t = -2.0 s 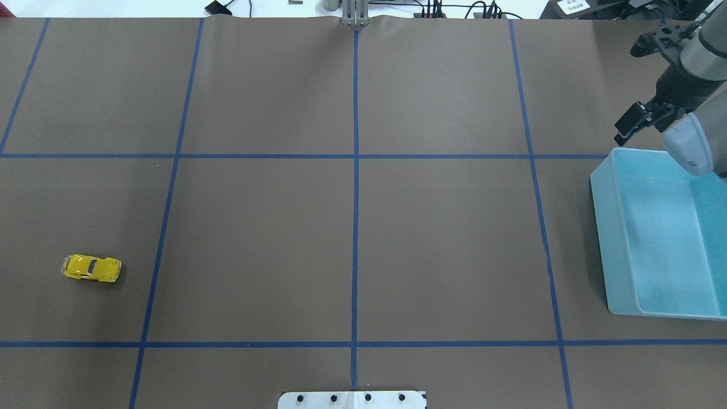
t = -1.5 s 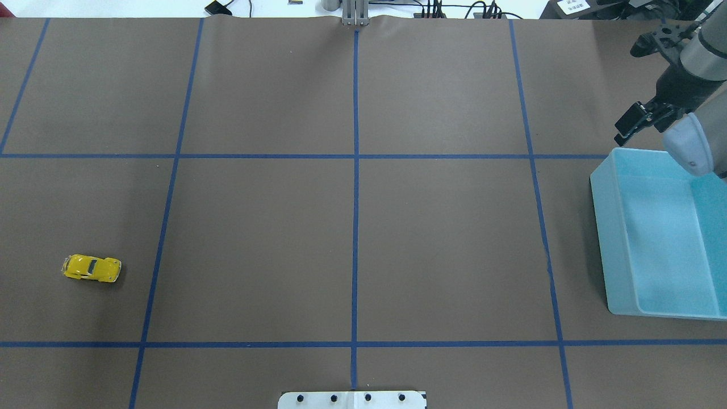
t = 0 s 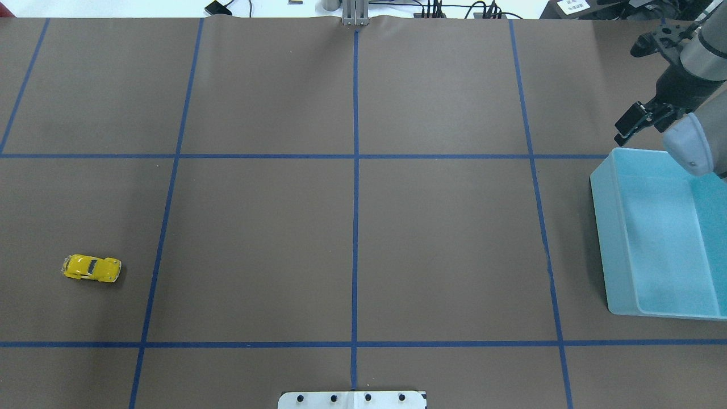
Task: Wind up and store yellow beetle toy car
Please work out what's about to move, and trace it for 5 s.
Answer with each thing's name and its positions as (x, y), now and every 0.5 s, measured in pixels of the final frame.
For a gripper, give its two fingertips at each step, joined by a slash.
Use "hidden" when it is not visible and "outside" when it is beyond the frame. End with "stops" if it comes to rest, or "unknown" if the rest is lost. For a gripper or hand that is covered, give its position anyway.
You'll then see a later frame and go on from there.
left gripper: outside outside outside outside (33, 217)/(24, 169) (51, 249)/(47, 199) (67, 259)/(67, 210) (71, 265)/(76, 217) (80, 270)/(85, 224) (88, 278)/(96, 232) (89, 285)/(98, 238)

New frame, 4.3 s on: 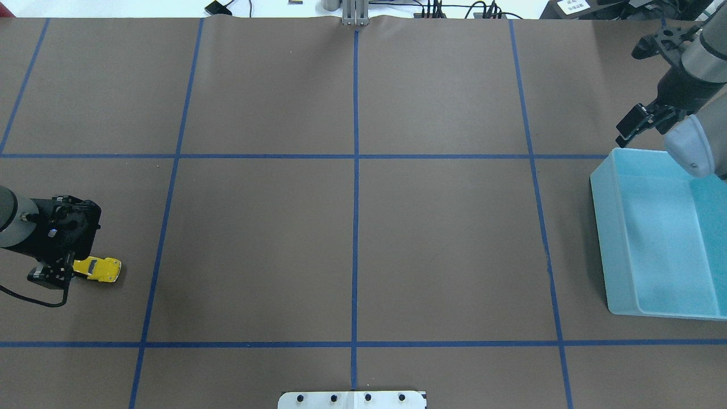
left gripper: (87, 276)/(95, 229) (89, 282)/(97, 236) (90, 289)/(99, 242) (92, 293)/(101, 247) (94, 293)/(103, 247) (96, 292)/(105, 247) (99, 292)/(109, 247) (103, 291)/(113, 247) (104, 290)/(114, 248) (104, 289)/(113, 250) (109, 285)/(115, 256)

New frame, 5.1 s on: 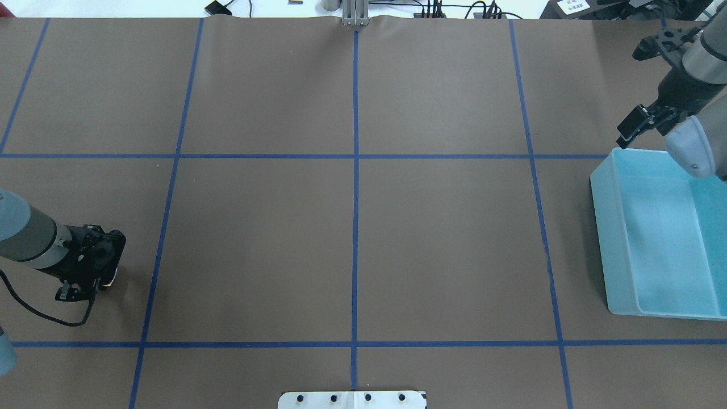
yellow beetle toy car: hidden (96, 268) (101, 268) (100, 268) (95, 268) (95, 269) (93, 270) (90, 270) (87, 271) (82, 272) (66, 274)
left gripper: (109, 284)/(115, 257) (113, 285)/(119, 257) (119, 285)/(126, 257) (119, 285)/(126, 257) (115, 285)/(121, 257) (114, 286)/(121, 258) (112, 286)/(118, 258) (110, 286)/(116, 259) (107, 287)/(113, 260) (102, 288)/(108, 261) (85, 291)/(92, 264)

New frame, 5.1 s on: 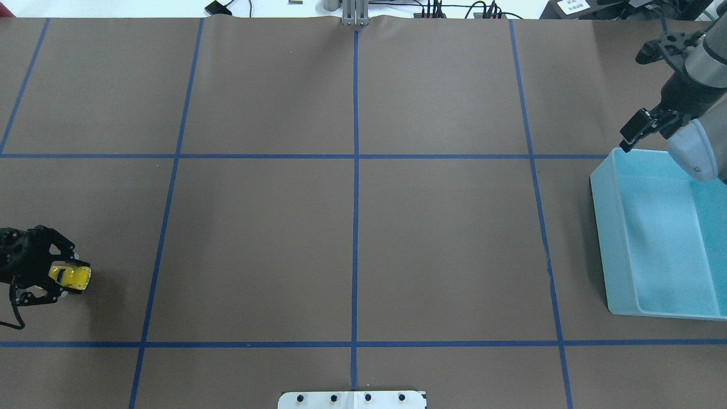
yellow beetle toy car: (61, 275) (52, 274) (43, 274) (34, 275) (26, 275) (28, 276) (112, 277) (205, 276) (297, 275) (334, 275) (335, 275)
left gripper: (81, 292)/(87, 265) (72, 291)/(78, 264) (63, 290)/(69, 263) (53, 292)/(60, 264) (45, 291)/(51, 264) (32, 295)/(42, 258) (21, 299)/(33, 253) (23, 295)/(32, 248) (28, 289)/(33, 243) (28, 272)/(22, 232) (10, 249)/(4, 213)
right gripper: (624, 150)/(622, 132) (624, 150)/(622, 132) (624, 150)/(622, 132) (624, 150)/(622, 132) (624, 150)/(622, 132) (624, 150)/(622, 132) (624, 150)/(622, 132) (622, 148)/(621, 130) (621, 146)/(620, 128) (612, 145)/(612, 126) (579, 157)/(579, 142)

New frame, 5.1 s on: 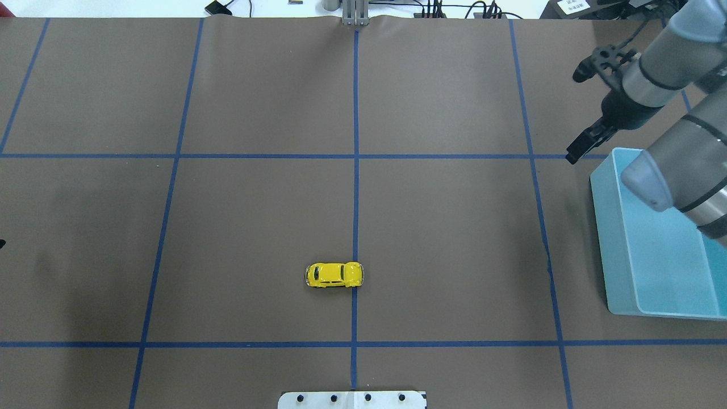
right gripper: (570, 161)/(570, 147) (513, 203)/(516, 182) (456, 246)/(462, 218) (400, 287)/(408, 252) (375, 293)/(381, 255) (350, 300)/(354, 258) (334, 301)/(337, 257) (331, 297)/(333, 257) (331, 292)/(333, 258) (329, 286)/(332, 259) (330, 283)/(332, 255)

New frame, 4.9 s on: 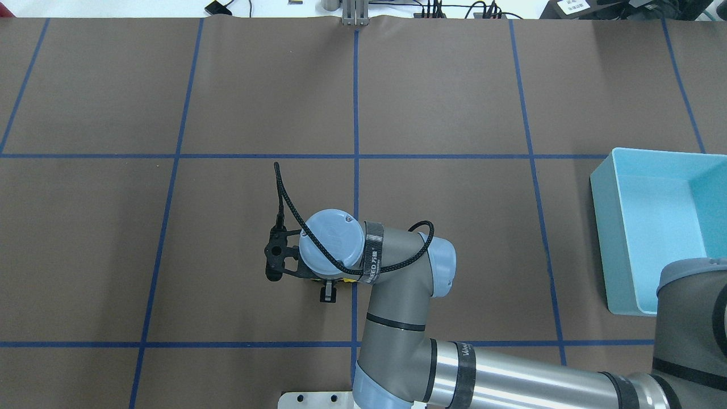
yellow beetle toy car: (333, 270) (335, 261) (386, 238) (490, 191) (609, 191) (651, 208) (657, 224) (662, 241) (658, 247) stops
right gripper: (329, 285)/(332, 258) (331, 277)/(334, 248) (385, 254)/(388, 225) (496, 206)/(498, 178) (620, 205)/(618, 179) (662, 221)/(660, 196) (666, 236)/(664, 212) (670, 251)/(669, 229) (671, 256)/(667, 222) (670, 249)/(665, 214) (707, 195)/(711, 156)

